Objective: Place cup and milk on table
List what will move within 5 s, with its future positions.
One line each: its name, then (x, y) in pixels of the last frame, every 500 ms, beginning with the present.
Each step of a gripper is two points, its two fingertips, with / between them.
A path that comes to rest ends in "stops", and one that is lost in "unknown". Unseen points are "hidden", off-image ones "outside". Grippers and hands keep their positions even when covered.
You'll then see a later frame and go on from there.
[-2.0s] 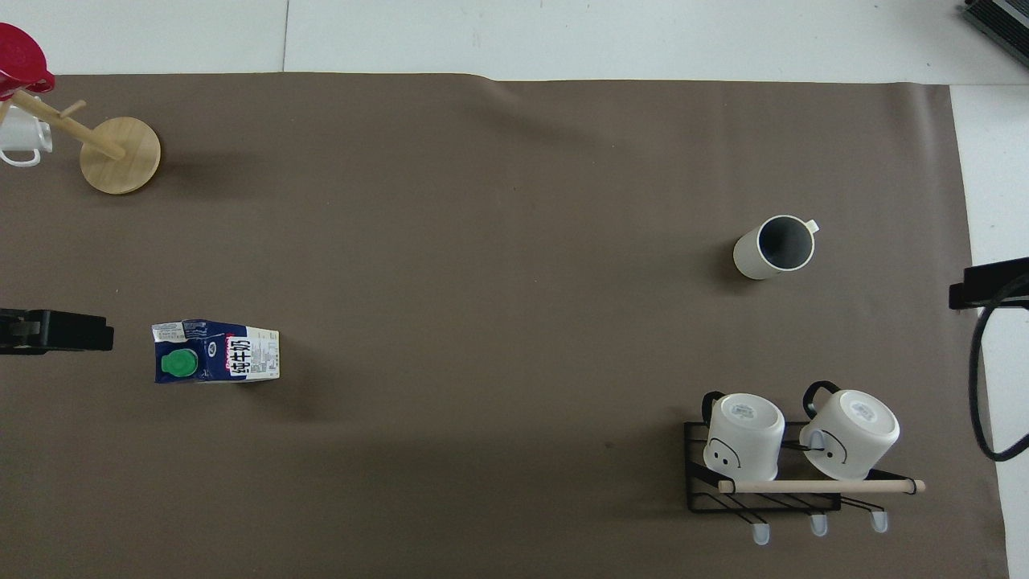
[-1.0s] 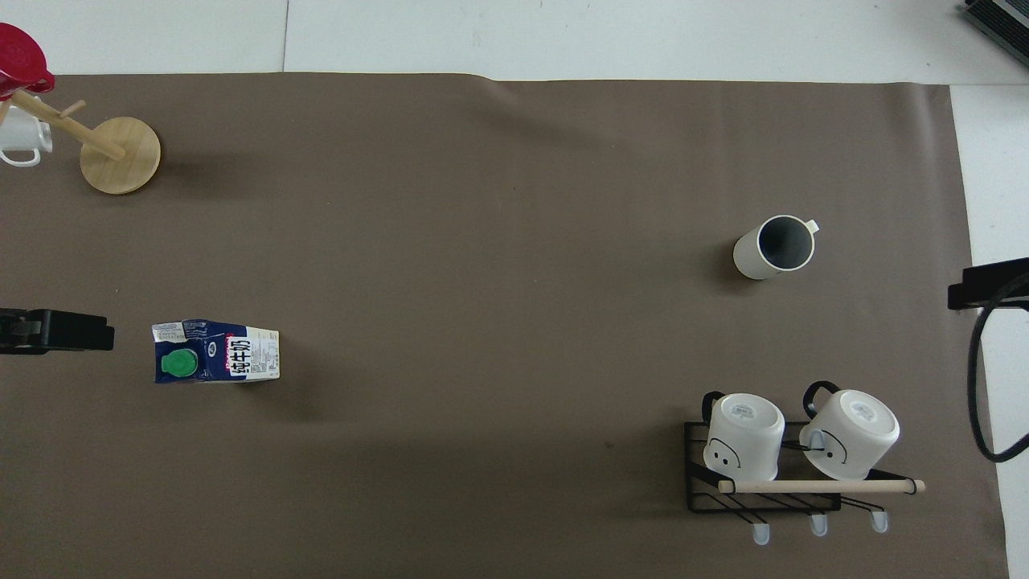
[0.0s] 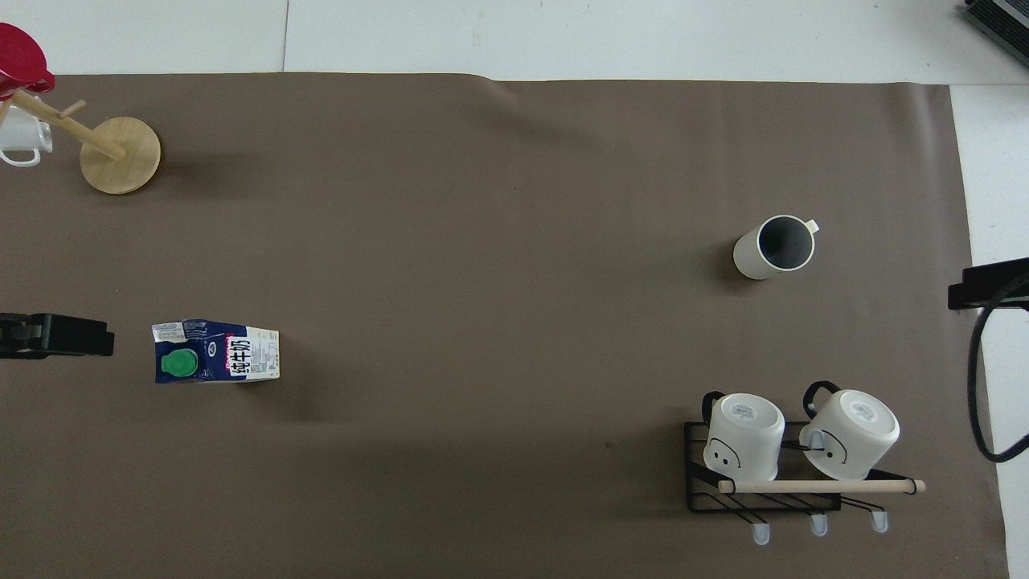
robot's left gripper: (106, 342)/(11, 345) (106, 342)/(11, 345) (106, 342)/(11, 345) (106, 341)/(11, 345) (106, 342)/(11, 345) (106, 342)/(11, 345) (118, 350)/(25, 352) (157, 344)/(74, 345) (183, 339)/(104, 339) (198, 344)/(121, 344) (208, 353)/(134, 353)
robot's right gripper: outside/(958, 297) outside/(958, 297) outside/(954, 300) outside/(942, 296) (952, 261)/(862, 254) (857, 218)/(783, 225) (807, 216)/(744, 232) (789, 227)/(731, 244) (777, 233)/(728, 247) (753, 241)/(749, 242) (758, 239)/(755, 239)

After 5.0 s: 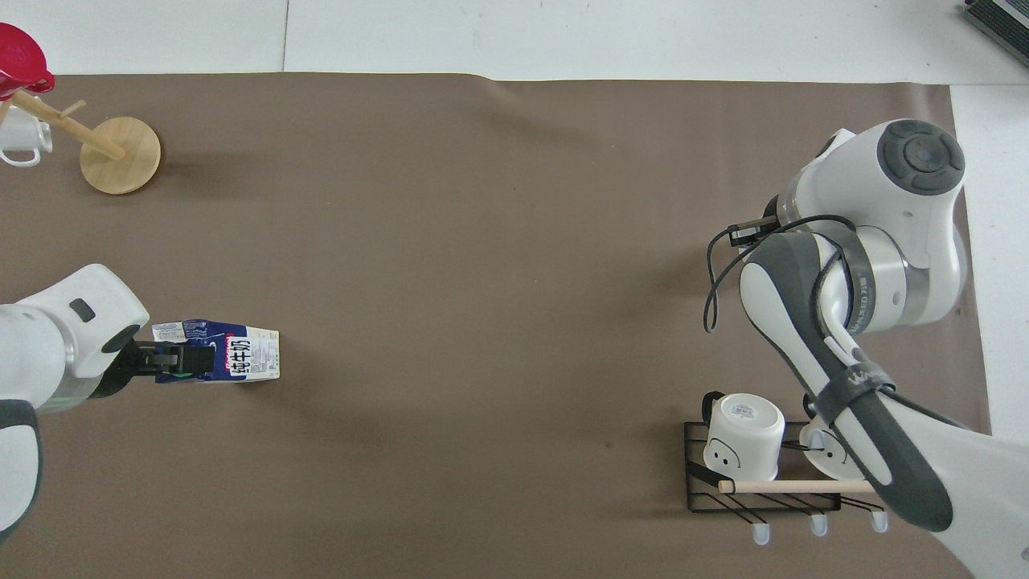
blue milk carton with green cap: (215, 352) (215, 352) (215, 352) (215, 352) (215, 352) (215, 352) (215, 352) (215, 352) (214, 348) (209, 326) (329, 303)
robot's left gripper: (209, 354)/(135, 353) (217, 357)/(144, 355) (226, 359)/(154, 357) (226, 359)/(155, 357) (228, 358)/(158, 356) (227, 355)/(157, 351) (226, 356)/(156, 349) (222, 355)/(165, 349) (211, 350)/(167, 343) (219, 328)/(173, 324) (333, 299)/(288, 302)
robot's right gripper: (758, 239)/(755, 239) (680, 258)/(677, 258) (599, 284)/(596, 284) (535, 301)/(533, 300) (531, 315)/(528, 314) (541, 318)/(519, 314) (562, 308)/(501, 295) (631, 287)/(561, 274) (794, 253)/(711, 245) (924, 249)/(828, 240) (1026, 287)/(926, 274)

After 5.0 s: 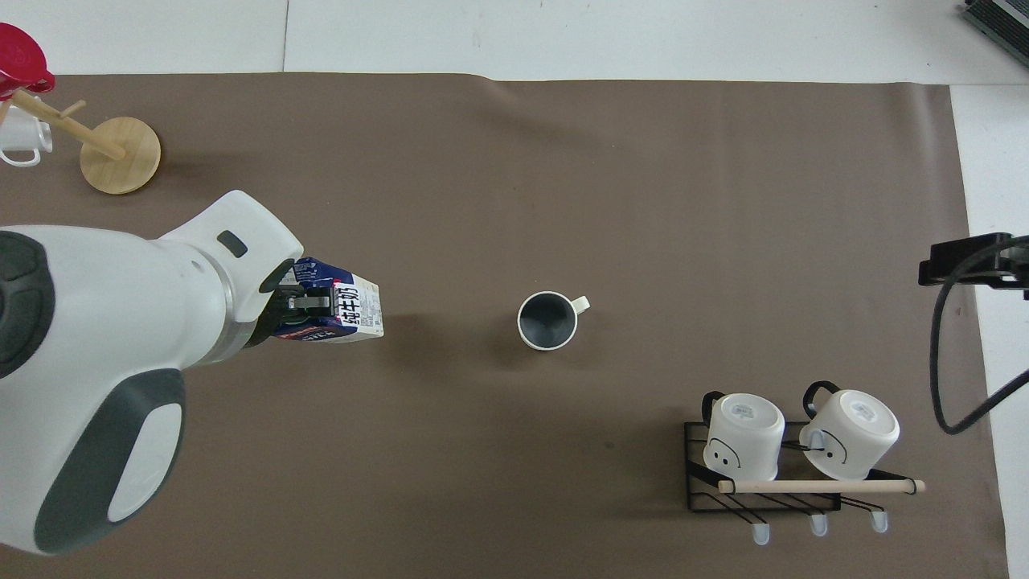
blue milk carton with green cap: (325, 302) (406, 309) (436, 308) (456, 310) (457, 310) (458, 316) (462, 327) stops
robot's left gripper: (328, 300)/(283, 302) (411, 300)/(370, 306) (452, 297)/(411, 303) (471, 299)/(430, 305) (467, 296)/(426, 300) (472, 304)/(429, 307) (482, 310)/(434, 313) (487, 310)/(427, 314) (485, 298)/(414, 308) (378, 270)/(298, 283) (205, 240)/(117, 251)
robot's right gripper: (1027, 285)/(928, 273) (998, 290)/(903, 274) outside/(932, 281) stops

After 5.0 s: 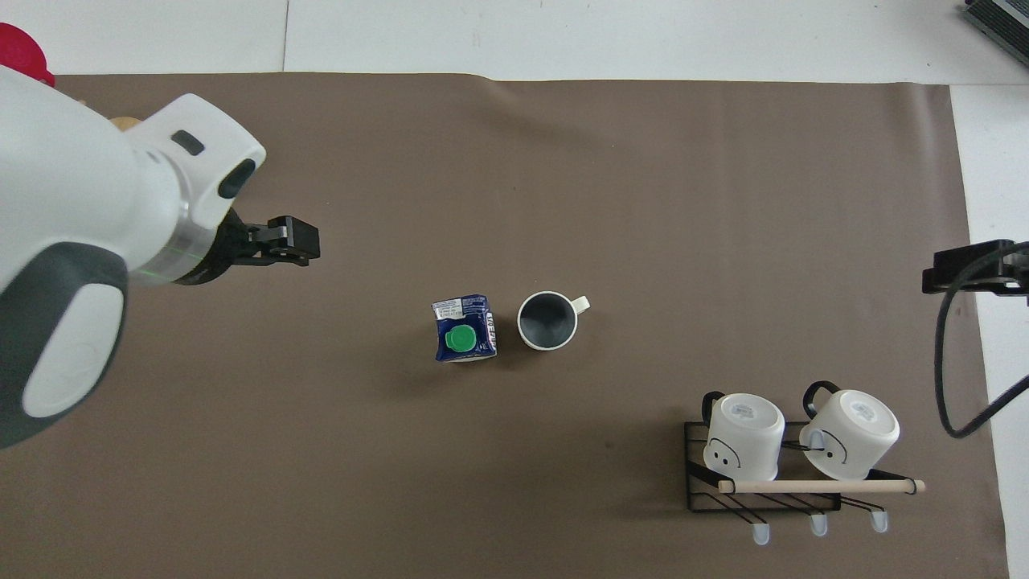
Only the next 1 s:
robot's left gripper: (212, 240)/(123, 251) (127, 265)/(31, 269) (79, 271)/outside

